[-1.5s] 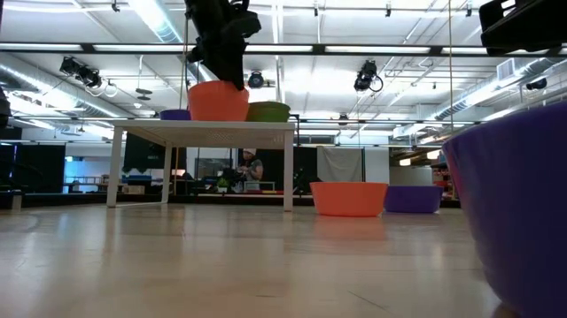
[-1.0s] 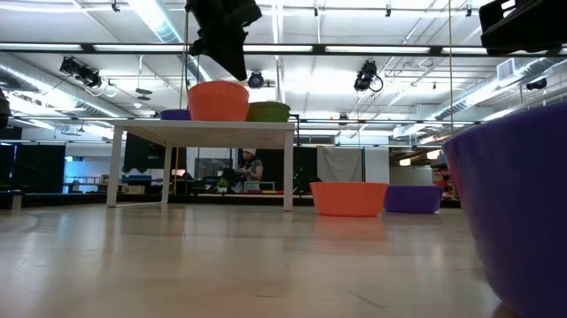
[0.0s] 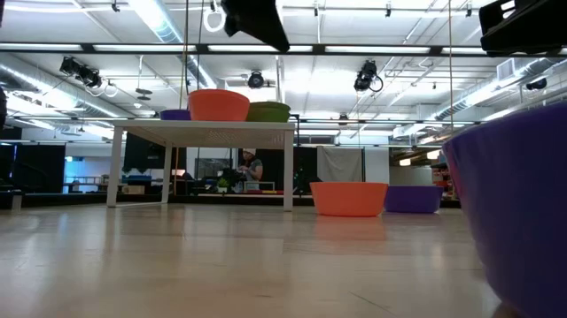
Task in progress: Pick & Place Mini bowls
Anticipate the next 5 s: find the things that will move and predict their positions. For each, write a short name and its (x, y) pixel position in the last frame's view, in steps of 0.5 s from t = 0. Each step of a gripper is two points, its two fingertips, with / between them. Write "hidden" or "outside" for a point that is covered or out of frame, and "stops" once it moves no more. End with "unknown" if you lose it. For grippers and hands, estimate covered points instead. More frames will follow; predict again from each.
purple mini bowl: (536, 208) (536, 208) (536, 208) (540, 209) (557, 200) (565, 185) hidden hidden hidden (469, 186) (252, 183)
robot's left gripper: (287, 49)/(287, 49) (400, 96)/(400, 89) (460, 58)/(405, 60) (486, 140)/(428, 159) outside/(541, 150) outside (543, 93)/(535, 109) (323, 158)/(319, 164) (255, 111)/(253, 112) (202, 65)/(200, 65) (187, 59)/(184, 59)
robot's right gripper: (489, 44)/(487, 45) (489, 36)/(487, 37) (490, 32)/(488, 33) (546, 0)/(543, 2) outside outside outside outside outside/(557, 176) (383, 140)/(383, 140) (271, 166)/(271, 166)

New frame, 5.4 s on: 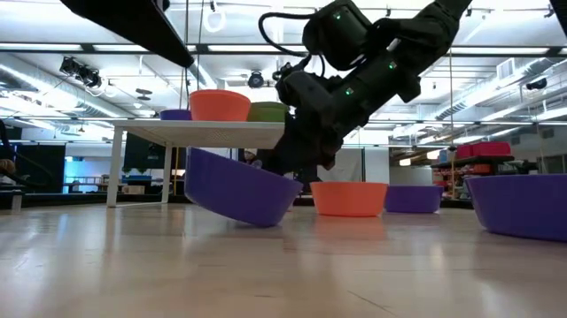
purple mini bowl: (242, 187) (249, 198) (250, 198) (251, 198) (252, 199) (234, 151) (215, 103) (196, 55) (190, 86) (188, 106) (189, 108)
robot's left gripper: (191, 65)/(188, 63) (213, 90)/(210, 89) (258, 161)/(253, 171) (259, 183)/(258, 184) (264, 155)/(263, 163) (252, 188)/(252, 190) (242, 59)/(242, 59) (211, 41)/(211, 41) (205, 87)/(206, 87) (206, 102)/(207, 102) (207, 103)/(210, 103)
robot's right gripper: (262, 172)/(262, 173) (289, 85)/(287, 101) outside/(412, 19) outside/(411, 11) outside/(411, 14) outside/(411, 15) outside/(412, 18) stops

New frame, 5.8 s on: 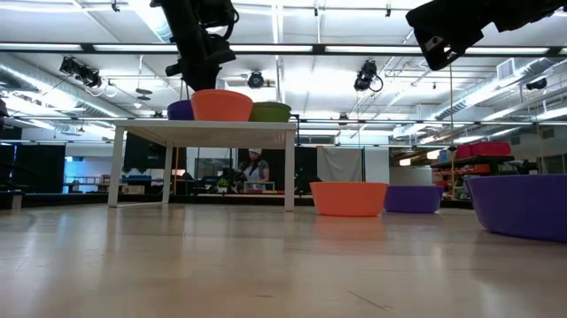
robot's left gripper: (211, 104)/(213, 104) (205, 105)/(210, 105) (206, 103)/(210, 103) (209, 85)/(210, 85) (221, 106)/(222, 106) (221, 92)/(221, 92) (222, 108)/(222, 108) (207, 103)/(207, 103) (210, 112)/(210, 112) (208, 95)/(208, 95) (191, 71)/(191, 71)
robot's right gripper: outside/(413, 21) (436, 0)/(414, 24) (436, 0)/(414, 24) (437, 1)/(414, 24) (437, 1)/(414, 24) (437, 1)/(414, 25) (437, 3)/(414, 27) (437, 3)/(414, 27) (437, 4)/(414, 27) (439, 10)/(416, 32) (411, 93)/(403, 102)

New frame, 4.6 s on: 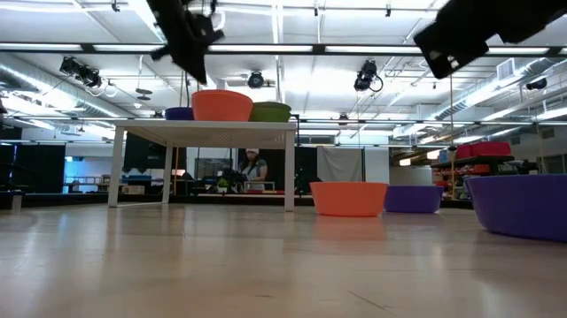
orange mini bowl: (349, 199) (349, 199) (349, 199) (352, 193) (338, 125) (330, 105) (322, 88) (304, 75) (266, 70) (231, 68) (224, 91)
robot's left gripper: (206, 85)/(206, 85) (194, 73)/(194, 73) (191, 27)/(191, 27) (192, 24)/(192, 24) (235, 5)/(234, 3) (311, 31)/(289, 21) (310, 55)/(304, 52) (285, 59)/(284, 59) (257, 4)/(257, 4) (242, 63)/(242, 63) (237, 87)/(238, 86)
robot's right gripper: (443, 20)/(420, 41) (405, 105)/(398, 113) (358, 182)/(350, 179) (366, 187)/(365, 187) (380, 107)/(379, 107) (389, 59)/(388, 60) (389, 61)/(387, 61) outside outside outside outside

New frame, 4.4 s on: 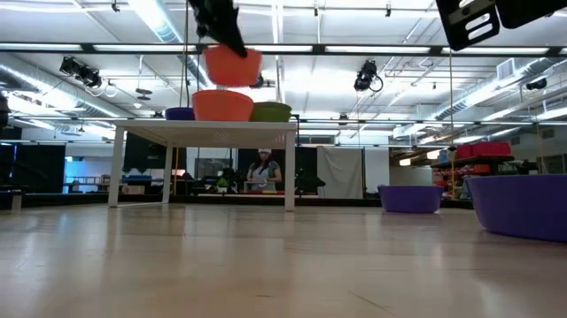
orange mini bowl: (232, 65) (225, 88) (223, 101) stops
purple mini bowl: (532, 207) (532, 207) (532, 207) (532, 207) (532, 207) (532, 207) (526, 206) (498, 205) (342, 72) (349, 71) (336, 64)
robot's left gripper: (246, 53)/(246, 53) (238, 86)/(238, 86) (237, 87)/(239, 85) (236, 57)/(238, 52) (237, 33)/(236, 29) outside outside outside outside outside (320, 36)/(297, 15)
robot's right gripper: outside outside outside outside outside/(529, 56) outside outside/(531, 148) (523, 203)/(513, 204) (417, 65)/(415, 65) (434, 55)/(432, 55) (432, 56)/(430, 56)

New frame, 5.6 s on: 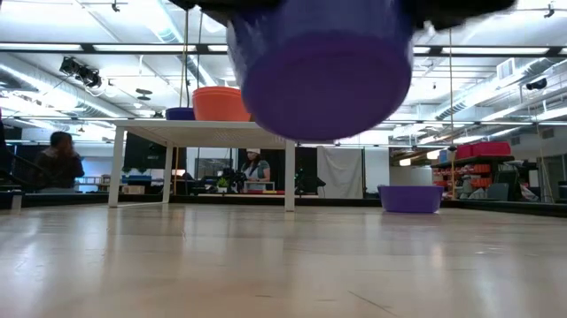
purple mini bowl: (321, 57) (256, 71) (215, 78) (208, 74) (197, 89) (189, 108) (188, 113) stops
robot's left gripper: (288, 10)/(287, 8) (268, 85)/(267, 85) outside (207, 33)/(208, 33) (206, 87)/(206, 87) (207, 101)/(207, 101) (206, 100)/(210, 100) (211, 70)/(212, 69) (210, 38)/(210, 38) (215, 5)/(215, 5) (215, 7)/(215, 6)
robot's right gripper: (411, 8)/(392, 14) outside outside outside outside outside outside outside/(525, 37) outside outside outside

